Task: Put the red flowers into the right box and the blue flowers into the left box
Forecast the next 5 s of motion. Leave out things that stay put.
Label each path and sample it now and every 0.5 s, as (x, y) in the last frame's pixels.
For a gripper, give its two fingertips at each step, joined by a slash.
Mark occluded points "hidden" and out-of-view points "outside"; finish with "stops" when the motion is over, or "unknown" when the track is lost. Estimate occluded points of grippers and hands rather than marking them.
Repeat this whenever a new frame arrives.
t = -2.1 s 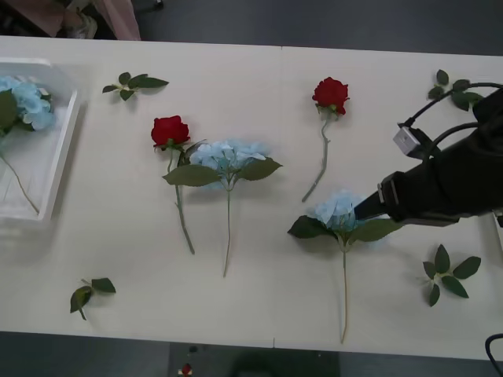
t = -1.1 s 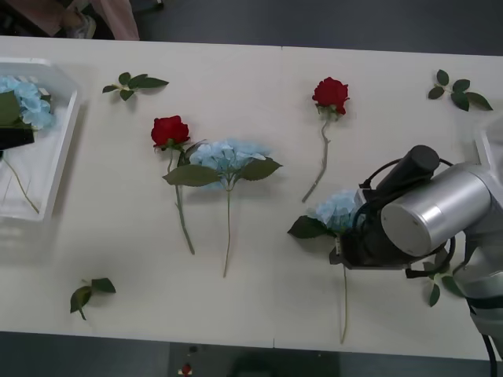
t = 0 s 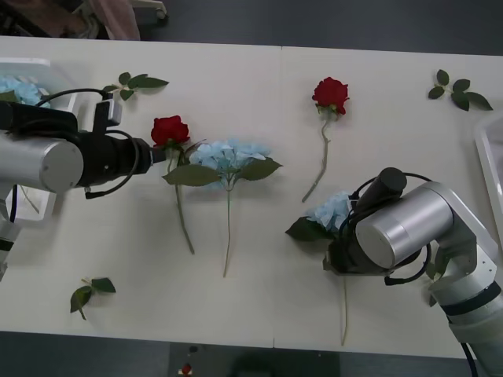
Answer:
red rose with leaves: (176, 177) (176, 177) (178, 177) (179, 177) (180, 175) (158, 152) (167, 112) (205, 86) (282, 67) (330, 46) (344, 53)
blue hydrangea: (343, 256) (343, 259) (348, 248) (357, 207) (368, 156) (357, 181) stops
robot's left gripper: (162, 155)/(125, 160) (176, 162)/(140, 165) (195, 165)/(159, 166) (187, 168)/(175, 167) (181, 164)/(181, 164) (156, 140)/(155, 140) (151, 101)/(151, 101) (216, 70)/(215, 70) (285, 46)/(284, 46) (357, 29)/(357, 29) (367, 31)/(366, 31)
robot's right gripper: (327, 265)/(369, 265) (347, 274)/(351, 274) (347, 262)/(347, 262) (348, 225)/(349, 225) (363, 175)/(363, 175) (362, 167)/(387, 175) (344, 147)/(378, 152) (353, 140)/(367, 135) (373, 144)/(371, 138) (348, 128)/(349, 126) (329, 122)/(330, 120)

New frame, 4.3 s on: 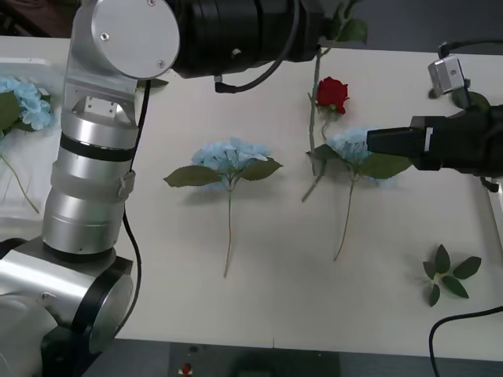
red rose with leaves: (324, 43) (338, 50) (353, 57) (365, 62) (375, 65) (410, 82) (478, 93) hidden hidden hidden hidden
robot's left gripper: (329, 21)/(328, 21) (367, 31)/(366, 31) (367, 31)/(366, 31) (369, 31)/(364, 30) (395, 35)/(342, 27) (393, 35)/(339, 27) (265, 139)/(236, 132) (239, 195)/(204, 188) (245, 206)/(206, 202) (245, 204)/(207, 199) (258, 188)/(221, 181)
robot's right gripper: (366, 140)/(365, 136) (333, 120)/(334, 119) (328, 111)/(328, 111) (322, 114)/(322, 114) (324, 112)/(324, 112) (379, 123)/(379, 123) outside outside outside outside (478, 170)/outside

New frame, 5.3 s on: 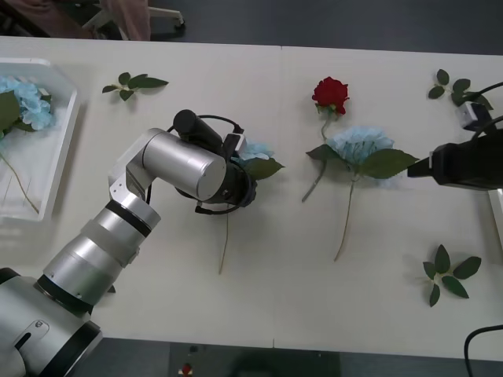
blue hydrangea: (226, 193) (227, 190) (189, 150) (116, 123) (34, 150) (3, 174) (4, 188) (4, 188) (4, 188) hidden hidden
blue hydrangea: (358, 181) (358, 181) (358, 181) (357, 181) (357, 181) (347, 165) (331, 128) (300, 75) (300, 64) (296, 51) (295, 49)
robot's left gripper: (253, 194)/(228, 188) (239, 190)/(238, 190) (226, 175)/(225, 175) (87, 114)/(86, 114) outside outside outside outside (106, 145)/(74, 133) (198, 206)/(167, 187) (218, 189)/(193, 174)
robot's right gripper: (412, 172)/(453, 178) (348, 184)/(388, 188) (332, 188)/(372, 192) (337, 198)/(377, 199) (338, 200)/(360, 201) (348, 197)/(348, 197) (323, 158)/(323, 158) (296, 112)/(297, 112) (286, 101)/(286, 101) (276, 77)/(276, 77) (276, 76)/(276, 76)

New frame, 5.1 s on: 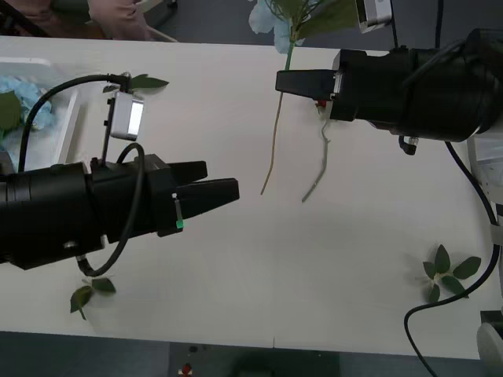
blue hydrangea: (295, 49) (295, 49) (295, 48) (283, 45) (183, 29) (53, 46) hidden hidden (17, 149) stops
robot's left gripper: (232, 187)/(206, 170) (306, 166)/(273, 151) (293, 162)/(289, 160) (281, 158)/(281, 158) (174, 126)/(174, 126) (50, 119)/(49, 119) outside outside outside outside outside
robot's right gripper: (276, 76)/(276, 76) (276, 76)/(276, 76) (276, 76)/(276, 76) (274, 74)/(278, 77) (272, 73)/(280, 78) (304, 83)/(324, 85) (345, 99)/(374, 112) (350, 105)/(386, 117) (327, 121)/(364, 127) (315, 132)/(353, 134) (321, 138)/(356, 140)

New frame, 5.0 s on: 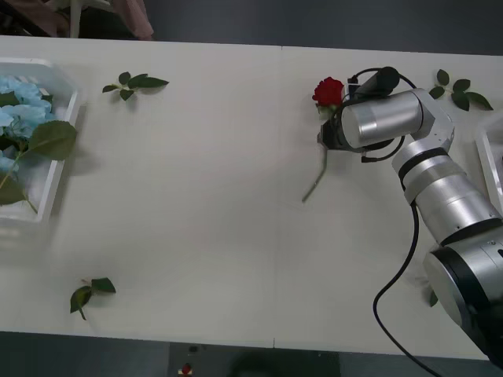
red rose with bare stem: (326, 134) (326, 134) (328, 135) (330, 137) (331, 138) (331, 138) (331, 138) (331, 138) (331, 138) (331, 139) (343, 127)
robot's left gripper: outside (109, 137)/(72, 132) (192, 186)/(159, 161) (213, 204)/(183, 170) (207, 197)/(177, 159) (172, 170)/(142, 134) (173, 143)/(141, 107) stops
robot's right gripper: (321, 138)/(356, 140) (319, 143)/(352, 142) (332, 143)/(339, 142) (334, 142)/(335, 142) (342, 108)/(355, 109) (320, 129)/(359, 131) (317, 138)/(354, 139) (320, 142)/(351, 143) (327, 144)/(342, 144) (335, 144)/(335, 144) (346, 131)/(347, 131)

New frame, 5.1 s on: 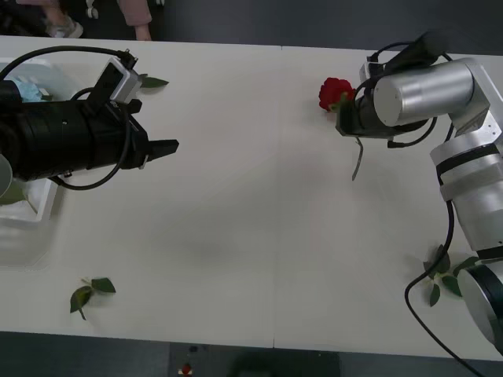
red rose with bare stem: (346, 124) (354, 158) (354, 158) (354, 158) (354, 158) (355, 158) (364, 160) (371, 154) (403, 124) hidden hidden
robot's right gripper: (353, 126)/(353, 126) (399, 102)/(400, 102) (380, 107)/(409, 114) (355, 131)/(395, 136) (342, 147)/(381, 150) (347, 148)/(372, 149) (360, 151)/(360, 151) (360, 151)/(360, 151) (423, 108)/(423, 108) outside outside

